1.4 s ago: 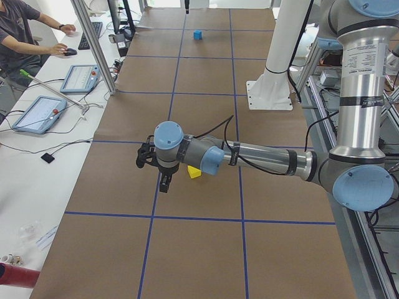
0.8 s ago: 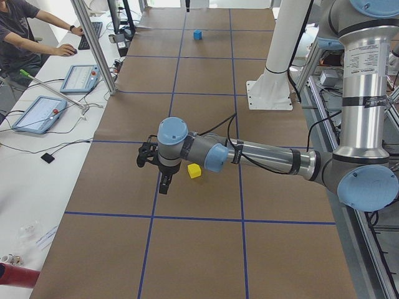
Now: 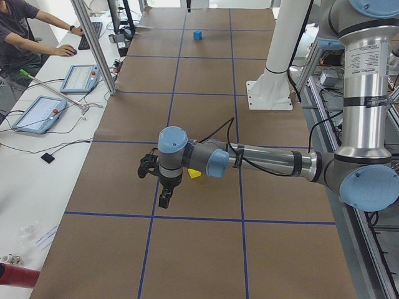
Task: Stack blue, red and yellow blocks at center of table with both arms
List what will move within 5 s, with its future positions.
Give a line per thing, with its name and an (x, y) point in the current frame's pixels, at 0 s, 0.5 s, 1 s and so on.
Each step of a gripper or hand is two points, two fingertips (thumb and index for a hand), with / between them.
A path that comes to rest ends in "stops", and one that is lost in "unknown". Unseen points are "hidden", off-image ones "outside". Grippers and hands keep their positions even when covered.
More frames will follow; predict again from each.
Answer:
blue block: (198, 35) (198, 35) (198, 35) (198, 35) (198, 35) (198, 35) (198, 35) (198, 35) (198, 35) (193, 39) (188, 43)
robot's left gripper: (166, 206)/(174, 187) (170, 210)/(178, 190) (172, 208)/(178, 188) (172, 207)/(178, 187) (172, 206)/(178, 186) (172, 206)/(178, 186) (172, 206)/(178, 186) (172, 205)/(178, 185) (171, 205)/(178, 185) (172, 205)/(178, 185) (175, 198)/(182, 178)
robot's right gripper: (190, 13)/(191, 8) (190, 14)/(191, 9) (190, 15)/(191, 10) (191, 17)/(192, 13) (193, 23)/(195, 19) (194, 29)/(197, 24) (195, 33)/(199, 28) (195, 36)/(199, 31) (196, 38)/(200, 34) (193, 38)/(195, 35) (188, 46)/(191, 44)

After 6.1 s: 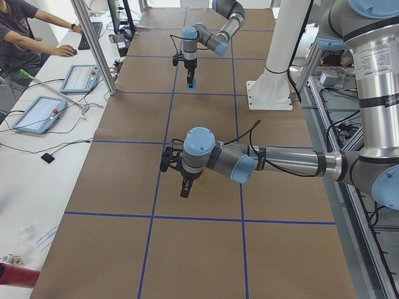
robot's left gripper: (184, 193)/(190, 173) (184, 190)/(190, 169) (184, 189)/(190, 169) (184, 189)/(190, 169) (184, 189)/(190, 169) (184, 189)/(190, 169) (182, 189)/(187, 168) (180, 168)/(182, 151) (190, 148)/(189, 134) (198, 147)/(197, 134) (202, 152)/(200, 138)
robot's right gripper: (192, 88)/(193, 83) (190, 91)/(191, 87) (190, 93)/(191, 88) (191, 93)/(192, 88) (191, 94)/(192, 89) (191, 95)/(192, 90) (191, 95)/(192, 86) (192, 83)/(193, 75) (194, 73)/(195, 67) stops

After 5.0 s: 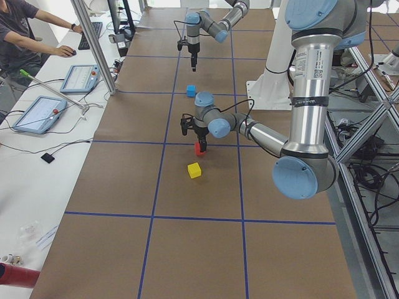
red block: (200, 148) (200, 148) (200, 148) (197, 140) (189, 123) (187, 107) (187, 91) (187, 82) (189, 84) stops
robot's left gripper: (202, 152)/(200, 138) (204, 153)/(203, 140) (205, 153)/(203, 142) (204, 155)/(203, 144) (197, 140)/(196, 133) (189, 104)/(189, 97) (188, 88)/(189, 82) (190, 88)/(192, 82) (191, 89)/(193, 84) stops
robot's right gripper: (195, 72)/(196, 65) (195, 72)/(196, 65) (195, 72)/(196, 65) (195, 71)/(196, 65) (195, 65)/(196, 59) (194, 52)/(194, 46) (194, 47)/(193, 40) stops

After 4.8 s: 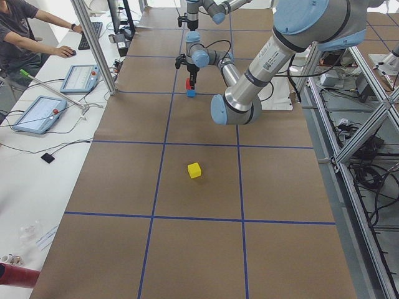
robot's left gripper: (193, 89)/(195, 84) (193, 89)/(195, 84) (193, 90)/(195, 84) (194, 89)/(195, 84) (194, 89)/(195, 83) (194, 89)/(195, 84) (194, 90)/(195, 84) (193, 89)/(195, 80) (190, 87)/(193, 77) (186, 124)/(192, 113) (187, 163)/(190, 148)

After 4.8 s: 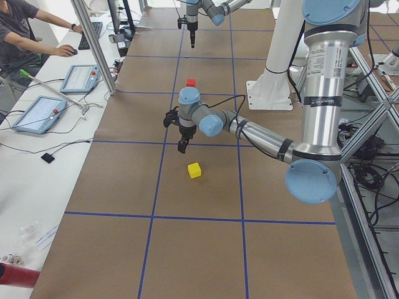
yellow block: (195, 170) (195, 170) (195, 170) (195, 170) (194, 169) (194, 149) (195, 116) (196, 83) (194, 76) (191, 77) (190, 77)
robot's left gripper: (184, 157)/(190, 143) (191, 169)/(188, 153) (193, 174)/(187, 160) (196, 177)/(190, 163) (198, 175)/(193, 164) (194, 146)/(192, 138) (194, 91)/(192, 84) (196, 78)/(196, 73) (193, 80)/(193, 74) stops

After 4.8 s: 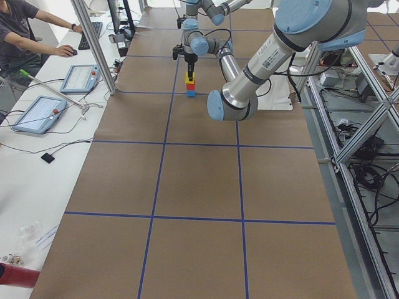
hand on the left: (71, 49)/(75, 51) (61, 52)/(65, 55) (51, 55)/(54, 59) (44, 59)/(46, 62) (44, 62)/(46, 65) (44, 62)/(46, 65) (44, 62)/(46, 65) (43, 60)/(44, 63) (28, 35)/(31, 37) (14, 11)/(18, 11) (9, 1)/(12, 0)
hand on the right: (80, 34)/(84, 32) (65, 41)/(68, 41) (51, 48)/(53, 50) (40, 55)/(42, 58) (43, 59)/(47, 61) stops
robot's left gripper: (191, 81)/(192, 76) (191, 81)/(192, 74) (193, 76)/(195, 67) (195, 88)/(198, 78) (180, 137)/(187, 123) (173, 176)/(178, 158) (173, 192)/(175, 171) (174, 193)/(177, 172) (172, 190)/(175, 169) stops
robot's right gripper: (193, 49)/(193, 42) (193, 49)/(193, 42) (193, 48)/(193, 42) (189, 35)/(189, 28) (193, 11)/(193, 6) (194, 6)/(194, 2) (193, 11)/(193, 6) stops

